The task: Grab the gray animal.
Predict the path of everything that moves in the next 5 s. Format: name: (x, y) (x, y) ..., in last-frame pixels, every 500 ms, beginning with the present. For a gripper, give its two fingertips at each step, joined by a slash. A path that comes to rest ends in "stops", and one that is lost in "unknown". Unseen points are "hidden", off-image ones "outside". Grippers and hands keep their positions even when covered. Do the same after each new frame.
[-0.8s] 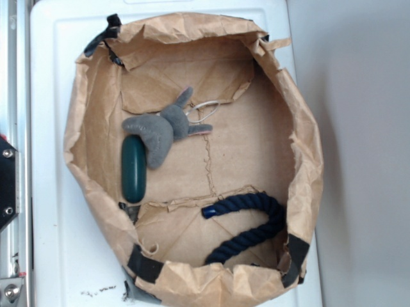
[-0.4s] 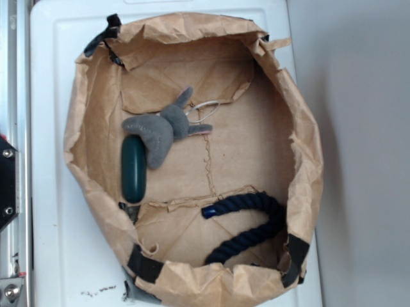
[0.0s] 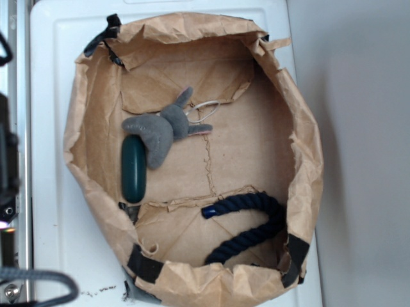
gray plush bunny: (163, 130) hidden hidden hidden hidden (163, 130) (163, 130) (170, 132) (177, 135) (190, 142) (198, 146)
dark green case: (133, 168) hidden hidden (133, 168) (133, 168) (133, 168) (133, 168) hidden hidden hidden (208, 157)
black robot gripper: outside outside (209, 129)/(208, 188) (230, 110)/(223, 170) (232, 95)/(214, 149) (187, 79)/(167, 127) (138, 102)/(131, 153) (139, 112)/(138, 163) (151, 125)/(154, 156) (166, 126)/(174, 154) (175, 127)/(185, 153)

